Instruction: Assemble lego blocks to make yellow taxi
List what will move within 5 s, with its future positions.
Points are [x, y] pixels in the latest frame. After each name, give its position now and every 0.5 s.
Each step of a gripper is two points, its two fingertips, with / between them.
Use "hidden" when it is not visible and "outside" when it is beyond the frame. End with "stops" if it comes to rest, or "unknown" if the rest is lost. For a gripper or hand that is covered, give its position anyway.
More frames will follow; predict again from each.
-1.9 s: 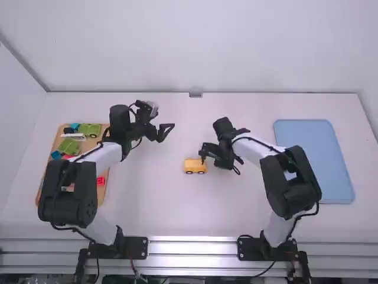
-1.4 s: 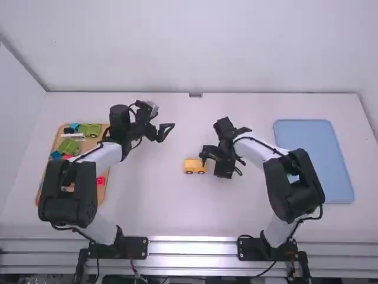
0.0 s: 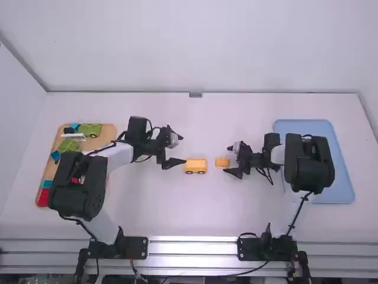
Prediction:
small yellow lego block: [222, 162] [222, 162] [222, 162] [221, 161] [217, 157] [210, 155] [203, 157] [200, 161] stops
robot's left gripper: [184, 139]/[186, 161] [189, 142]/[191, 165] [189, 142]/[190, 165] [192, 143]/[193, 166] [192, 152]/[193, 173] [194, 156]/[195, 175] [194, 160]/[194, 173] stops
robot's right gripper: [223, 169]/[227, 149] [221, 169]/[222, 153] [222, 168]/[224, 157] [222, 166]/[223, 161] [217, 159]/[217, 153] [208, 156]/[208, 150] [205, 160]/[205, 154] [197, 165]/[197, 159] [197, 166]/[197, 160] [198, 165]/[198, 159] [195, 164]/[195, 158]

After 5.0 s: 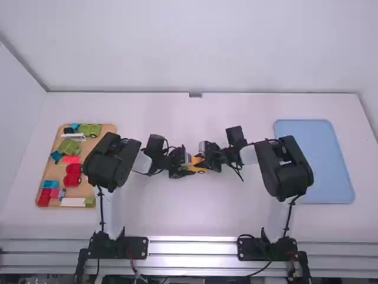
robot's right gripper: [195, 164]/[195, 158] [198, 165]/[198, 159] [197, 167]/[197, 161] [196, 166]/[196, 161] [195, 167]/[195, 161] [195, 168]/[195, 162] [196, 169]/[196, 163] [196, 168]/[196, 162] [196, 167]/[196, 161] [199, 170]/[199, 161] [205, 166]/[206, 146]

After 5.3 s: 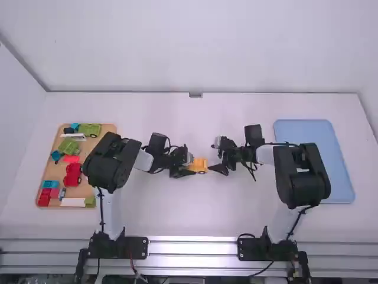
yellow toy car base with wheels: [196, 166] [196, 165] [196, 165] [195, 165] [194, 163] [194, 157] [239, 142] [284, 141] [298, 151] [298, 155] hidden
small yellow lego block: [200, 162] [199, 162] [199, 162] [198, 161] [196, 159] [197, 154] hidden hidden hidden [301, 157] hidden
robot's left gripper: [194, 160]/[195, 172] [194, 155]/[195, 176] [183, 153]/[187, 174] [156, 132]/[171, 152] [134, 128]/[157, 139] [128, 125]/[152, 133] [128, 121]/[152, 131] [128, 120]/[152, 130] [128, 120]/[152, 130] [128, 114]/[153, 123] [123, 109]/[151, 115]
robot's right gripper: [208, 168]/[212, 147] [206, 171]/[211, 151] [200, 171]/[204, 150] [192, 170]/[193, 149] [187, 168]/[187, 153] [189, 163]/[190, 153] [233, 147]/[240, 137] [293, 134]/[306, 130] [291, 147]/[303, 146] [291, 139]/[315, 137] [259, 121]/[286, 107]

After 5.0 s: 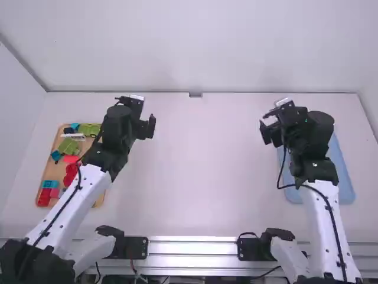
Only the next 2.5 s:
robot's left gripper: [123, 109]/[151, 115] [112, 103]/[142, 110] [96, 112]/[119, 113] [108, 142]/[118, 142] [118, 157]/[119, 157] [121, 162]/[121, 162]
robot's right gripper: [259, 121]/[286, 107] [229, 124]/[252, 103] [269, 126]/[291, 119] [271, 150]/[282, 149] [270, 162]/[272, 162] [272, 162]/[272, 162]

